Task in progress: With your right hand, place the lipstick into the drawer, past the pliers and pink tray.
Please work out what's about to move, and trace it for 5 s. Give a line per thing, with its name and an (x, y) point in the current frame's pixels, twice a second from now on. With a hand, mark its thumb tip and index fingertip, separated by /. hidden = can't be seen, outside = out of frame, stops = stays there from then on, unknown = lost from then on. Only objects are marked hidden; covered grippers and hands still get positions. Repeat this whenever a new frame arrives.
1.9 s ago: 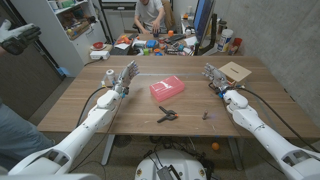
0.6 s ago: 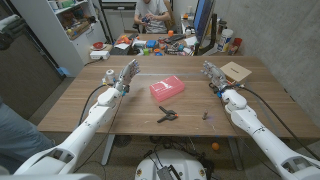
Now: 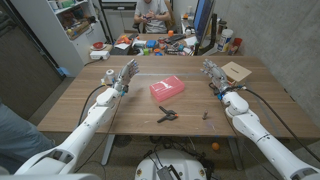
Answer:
left robot hand: (134, 60)/(137, 62) (133, 59)/(135, 62) (133, 59)/(135, 61) (134, 58)/(137, 61) (134, 58)/(137, 61) (134, 58)/(138, 61) (136, 59)/(139, 62) (137, 60)/(141, 63) (138, 61)/(142, 63) (140, 62)/(144, 65) (141, 64)/(144, 67)
right robot hand: (201, 69)/(206, 60) (201, 71)/(206, 61) (203, 74)/(206, 63) (207, 78)/(210, 67) (211, 82)/(214, 70) (212, 84)/(213, 74) (208, 86)/(209, 79) (203, 93)/(205, 83) (198, 99)/(200, 87) (197, 103)/(198, 90) (198, 106)/(198, 93)

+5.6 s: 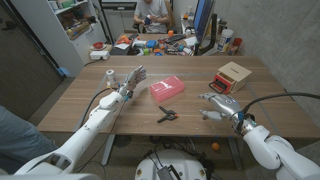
right robot hand: (199, 111)/(198, 96) (199, 113)/(198, 98) (199, 115)/(199, 100) (200, 116)/(199, 102) (201, 116)/(200, 103) (202, 117)/(200, 105) (203, 117)/(201, 107) (204, 116)/(202, 110) (205, 115)/(202, 111) (205, 113)/(203, 111) (206, 110)/(204, 109)

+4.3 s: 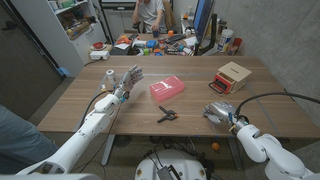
small metallic lipstick: (205, 112) (206, 111) (207, 106) (208, 102) (209, 96) (211, 87) (212, 81) (213, 76) (213, 71) (216, 69) (219, 68)
left robot hand: (137, 65)/(141, 69) (137, 65)/(141, 69) (137, 64)/(141, 68) (137, 64)/(142, 67) (137, 64)/(142, 66) (137, 63)/(141, 66) (135, 63)/(139, 65) (133, 63)/(137, 65) (132, 63)/(136, 66) stops
right robot hand: (205, 114)/(202, 111) (206, 112)/(203, 111) (207, 107)/(204, 106) (208, 102)/(205, 101) (209, 96)/(206, 96) (211, 88)/(208, 87) (212, 82)/(209, 81) (213, 77)/(210, 76) (214, 73)/(210, 71) (217, 71)/(214, 69) (219, 70)/(216, 68)

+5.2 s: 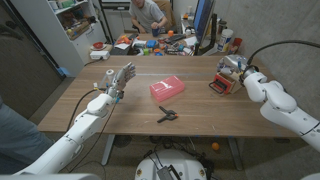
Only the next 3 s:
small metallic lipstick: (220, 68) (221, 69) (221, 71) (221, 73) (221, 75) hidden hidden

